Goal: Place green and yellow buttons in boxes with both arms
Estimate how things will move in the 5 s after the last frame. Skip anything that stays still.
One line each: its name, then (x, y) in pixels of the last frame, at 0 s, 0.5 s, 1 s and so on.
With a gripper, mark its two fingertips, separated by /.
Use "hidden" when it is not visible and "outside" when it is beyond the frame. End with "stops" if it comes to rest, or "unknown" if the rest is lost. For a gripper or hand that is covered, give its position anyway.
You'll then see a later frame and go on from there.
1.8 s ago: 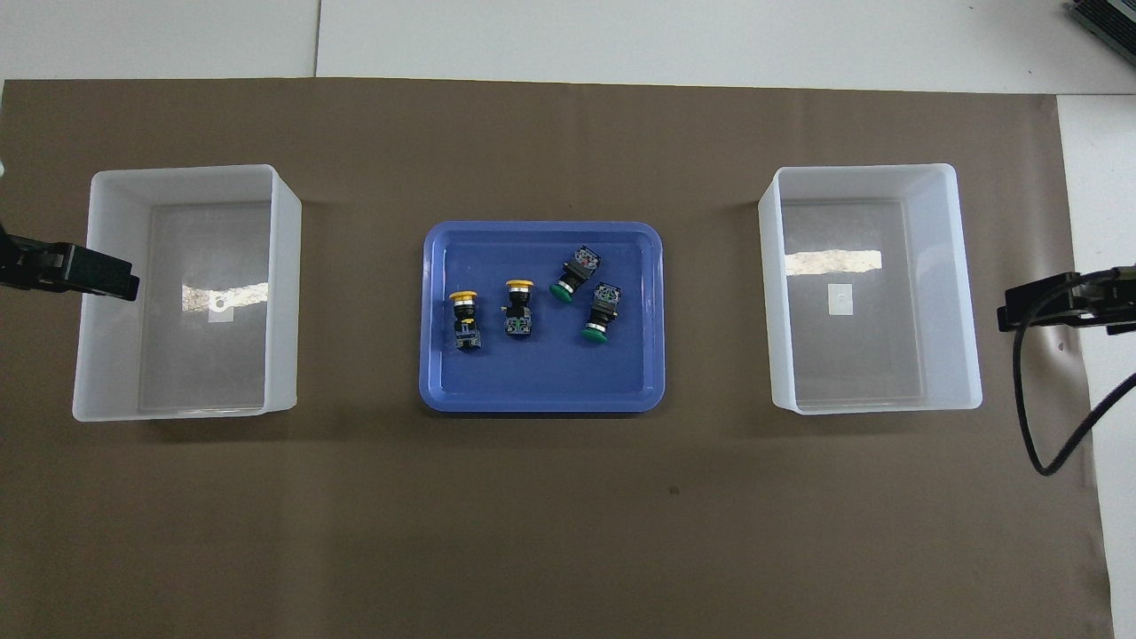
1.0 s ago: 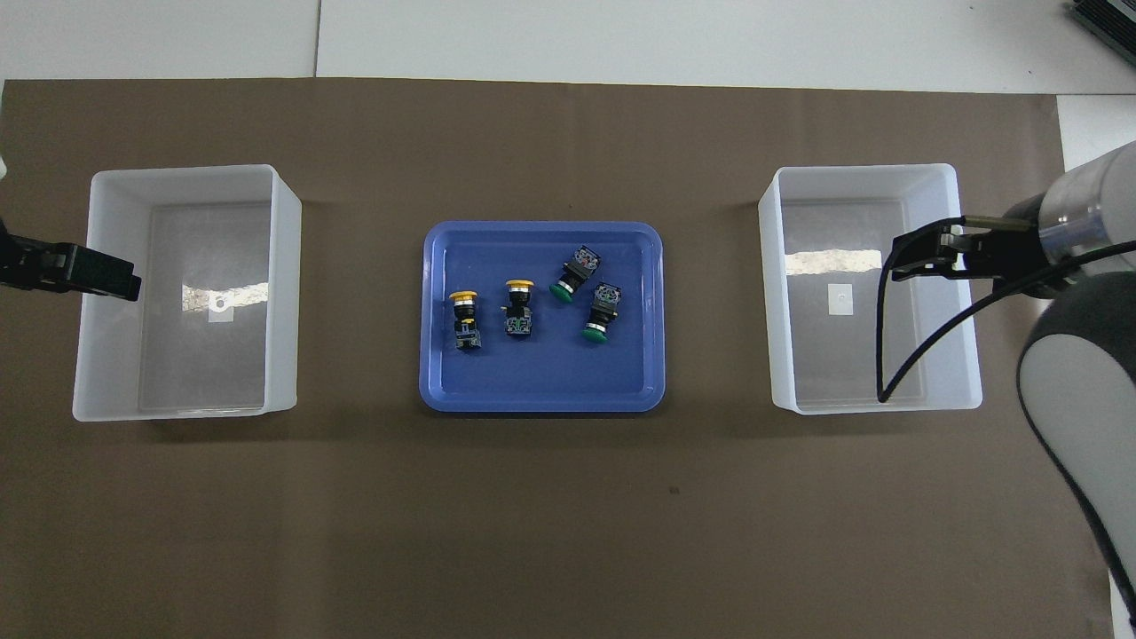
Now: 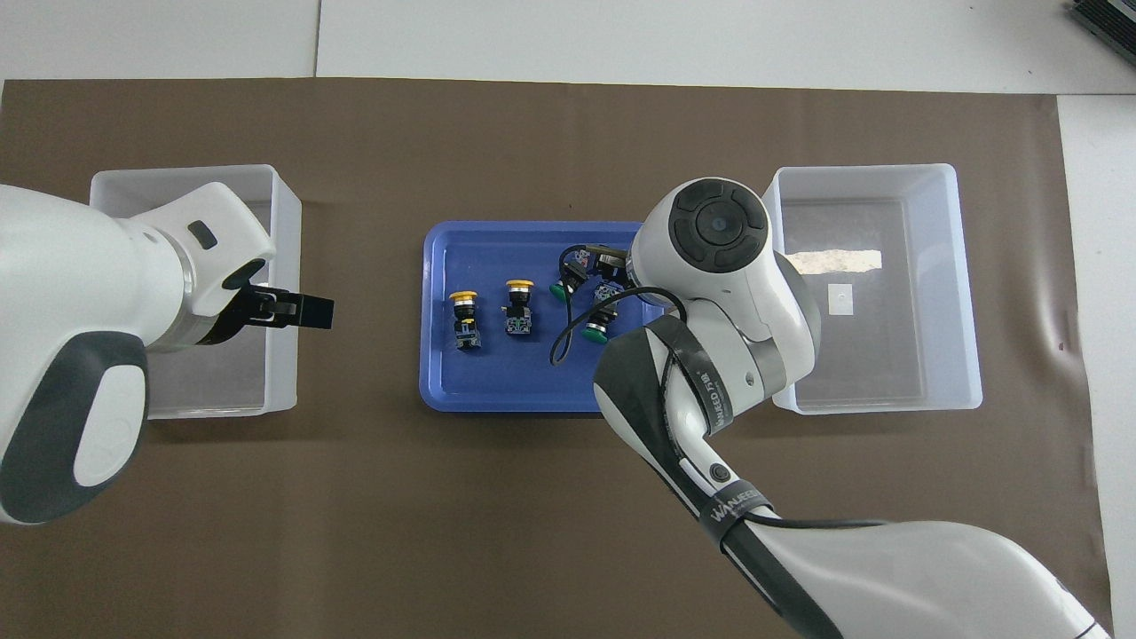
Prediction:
yellow push button: (465, 319) (465, 319) (465, 319) (465, 319) (464, 317) (396, 284) (274, 244) (207, 229) (196, 226) (205, 224) (211, 222)
green push button: (602, 312) (602, 312) (602, 312) (604, 314) (671, 285) (815, 251) (866, 255) (859, 267) stops
robot's left gripper: (314, 311)/(230, 302) (419, 295)/(348, 295) (470, 309)/(404, 311) (493, 318)/(433, 324) (473, 326)/(450, 328) (411, 287)/(388, 291) (274, 246)/(249, 249) (204, 237)/(179, 236) (199, 237)/(175, 235) (216, 233)/(193, 231) (217, 228)/(195, 227)
robot's right gripper: (679, 291)/(614, 274) (657, 308)/(602, 294) (639, 310)/(591, 297) (631, 316)/(596, 306) (667, 290)/(640, 280) (849, 239)/(818, 232) (895, 246)/(867, 242) (886, 261)/(844, 255) (906, 230)/(837, 217) (757, 235)/(688, 214) (638, 252)/(578, 232)

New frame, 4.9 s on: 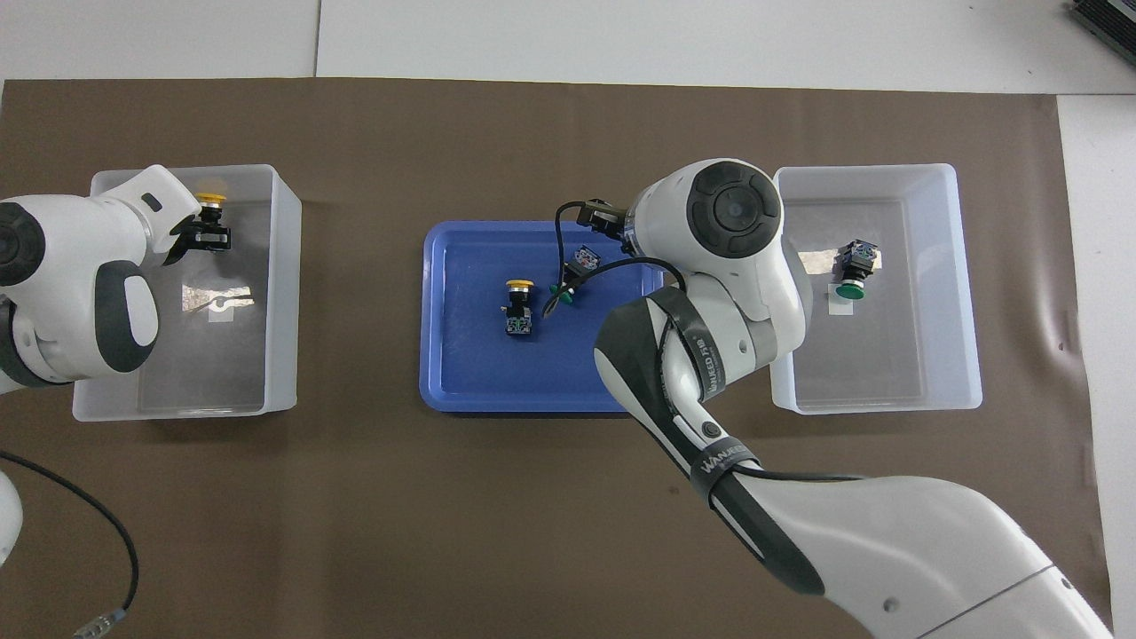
yellow push button: (518, 307) (518, 307) (518, 307) (518, 307) (518, 307) (518, 307) (518, 307) hidden hidden (367, 262) (212, 223)
green push button: (575, 273) (575, 273) (575, 273) (590, 269) (619, 260) (764, 265) (883, 299) (863, 323) (841, 334) stops
robot's left gripper: (218, 230)/(195, 229) (224, 216)/(167, 213) (200, 214)/(126, 208) (293, 239)/(223, 223) (392, 263)/(324, 247) (495, 299)/(430, 295) (541, 311)/(480, 312) (547, 319)/(493, 319) (528, 317)/(502, 320) (378, 275)/(348, 280) (206, 232)/(175, 238)
robot's right gripper: (664, 246)/(602, 224) (610, 261)/(551, 244) (606, 284)/(552, 270) (597, 281)/(570, 274) (627, 267)/(598, 256) (806, 254)/(773, 245) (895, 302)/(864, 300) (871, 327)/(841, 326) (893, 318)/(828, 316) (956, 259)/(882, 254) (1081, 252)/(988, 242)

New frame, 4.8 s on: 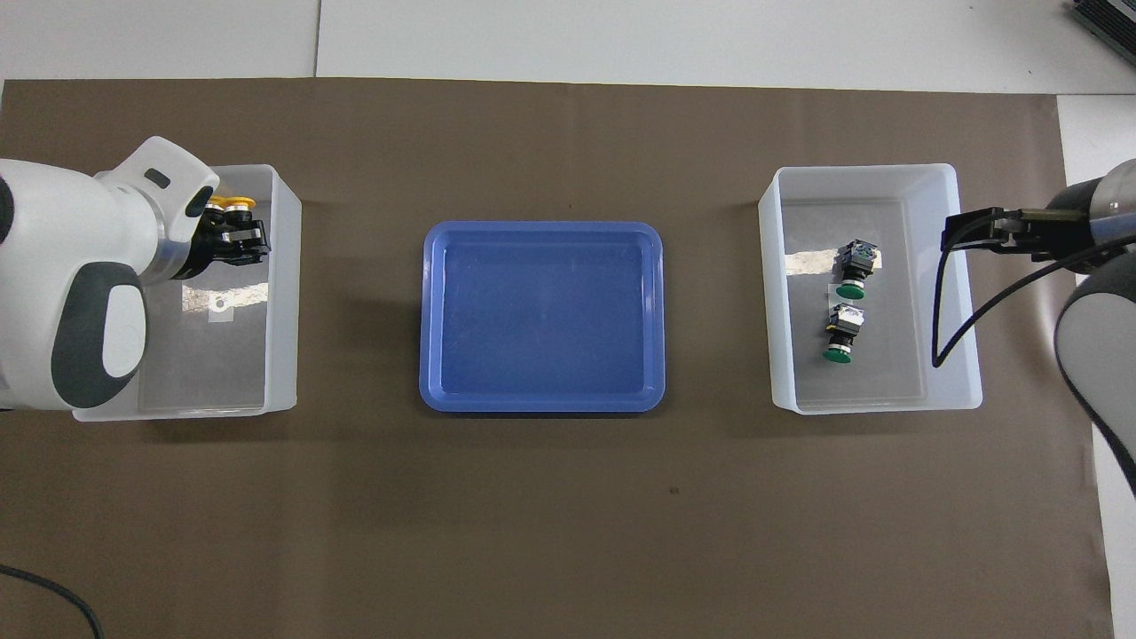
yellow push button: (240, 231) (173, 212) (217, 213) (233, 217) (243, 224) stops
robot's left gripper: (260, 245)/(230, 251) (188, 224)/(157, 231) (237, 223)/(209, 228) (251, 226)/(222, 231) (252, 203)/(188, 214) (224, 239)/(151, 246) (199, 296)/(113, 293) (132, 269)/(33, 266) (129, 319)/(30, 316) (128, 295)/(29, 293) (128, 288)/(29, 285)
robot's right gripper: (1033, 249)/(947, 240) (1119, 272)/(1018, 261) (1118, 280)/(1017, 271) (1094, 293)/(994, 287) stops

